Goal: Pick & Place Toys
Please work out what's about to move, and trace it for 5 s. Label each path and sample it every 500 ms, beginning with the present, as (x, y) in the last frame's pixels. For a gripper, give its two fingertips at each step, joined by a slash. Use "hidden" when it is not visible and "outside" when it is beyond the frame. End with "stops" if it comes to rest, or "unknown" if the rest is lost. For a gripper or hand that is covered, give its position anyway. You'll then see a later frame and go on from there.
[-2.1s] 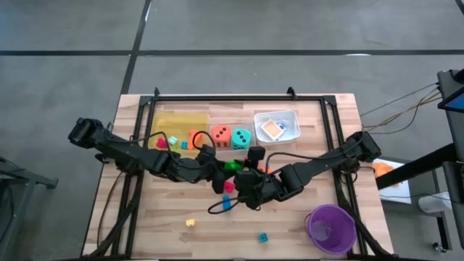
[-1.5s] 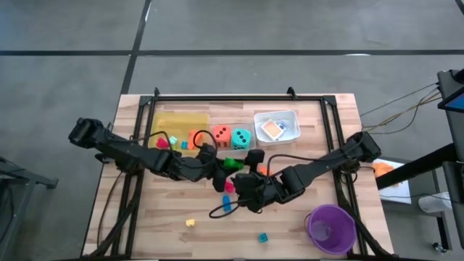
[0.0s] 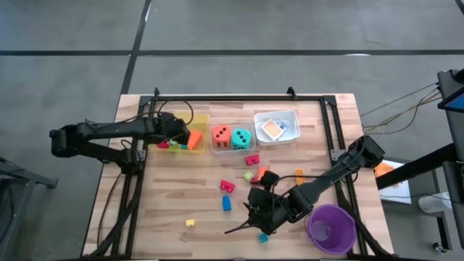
robot's left gripper: (169, 130)/(176, 132) (170, 134)/(177, 135) (173, 136)/(179, 138) (177, 133)/(183, 134) (184, 129)/(190, 130) (185, 136)/(193, 138) (185, 137)/(194, 140) (189, 135)/(195, 139) (184, 181)/(185, 188) (181, 209)/(181, 218) (189, 220)/(189, 229)

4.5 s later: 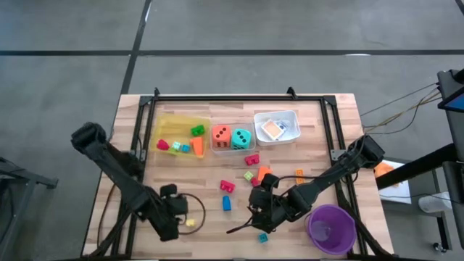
robot's left gripper: (181, 210)/(182, 219) (189, 220)/(189, 229) (188, 218)/(189, 226) (189, 216)/(190, 229) (189, 214)/(190, 229) (189, 214)/(190, 227) (191, 216)/(192, 220) (189, 192)/(190, 196) (186, 133)/(189, 135) (178, 127)/(181, 129) (176, 133)/(179, 134)

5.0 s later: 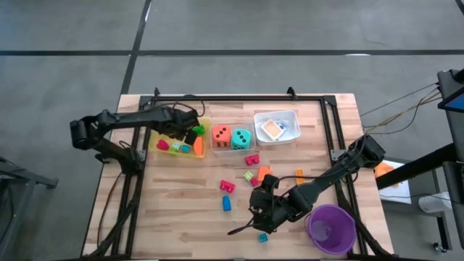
robot's left gripper: (176, 133)/(179, 134) (175, 139)/(178, 140) (179, 141)/(183, 143) (180, 142)/(183, 143) (175, 142)/(186, 146) (173, 138)/(186, 143) (185, 155)/(194, 167) (182, 173)/(189, 187) stops
robot's right gripper: (249, 208)/(254, 190) (250, 210)/(254, 192) (250, 210)/(254, 192) (250, 210)/(255, 192) (250, 210)/(255, 192) (250, 210)/(254, 192) (253, 206)/(259, 189) (262, 195)/(276, 187) (262, 199)/(278, 196) (258, 198)/(273, 198) (264, 199)/(273, 198)

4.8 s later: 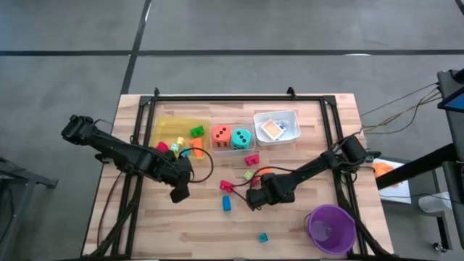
yellow toy block: hidden hidden hidden hidden hidden (225, 213) (224, 214) (224, 215) (224, 214) (221, 208) (210, 190)
robot's left gripper: (181, 172)/(187, 187) (181, 172)/(187, 187) (187, 172)/(192, 187) (210, 184)/(208, 202) (223, 202)/(219, 220) (227, 200)/(221, 220) (226, 206)/(222, 219) (228, 209)/(225, 220) (227, 211)/(225, 216) (223, 206)/(222, 211) (208, 193)/(209, 197)
robot's right gripper: (260, 200)/(274, 199) (266, 197)/(269, 196) (266, 197)/(270, 197) (251, 214)/(253, 210) (235, 222)/(235, 218) (225, 218)/(226, 213) (222, 219)/(222, 214) (222, 221)/(223, 215) (222, 220)/(223, 214) (220, 225)/(222, 206) (221, 220)/(227, 199)

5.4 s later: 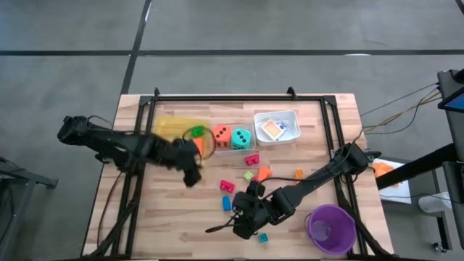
yellow toy block: (200, 162) hidden hidden hidden hidden hidden hidden (187, 136) stops
robot's left gripper: (199, 163)/(201, 167) (186, 134)/(189, 137) (181, 131)/(184, 133) (185, 131)/(188, 133) (186, 134)/(188, 136) (186, 136)/(188, 137) (184, 135)/(189, 138) (182, 134)/(193, 140) (178, 134)/(189, 141) (195, 149)/(201, 162) (210, 171)/(211, 186)
robot's right gripper: (232, 217)/(239, 198) (240, 214)/(246, 196) (236, 198)/(244, 181) (237, 198)/(244, 181) (237, 198)/(244, 181) (238, 199)/(244, 182) (238, 199)/(244, 182) (238, 199)/(244, 182) (238, 199)/(244, 182) (241, 195)/(248, 177) (256, 187)/(264, 172)

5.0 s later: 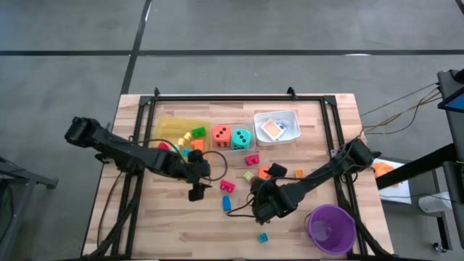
robot's left gripper: (210, 171)/(211, 186) (224, 177)/(221, 192) (226, 177)/(224, 191) (227, 180)/(223, 194) (227, 181)/(223, 192) (226, 184)/(223, 191) (219, 179)/(217, 186) (187, 137)/(192, 142) (168, 133)/(174, 135) (169, 136)/(175, 138) (169, 138)/(175, 140)

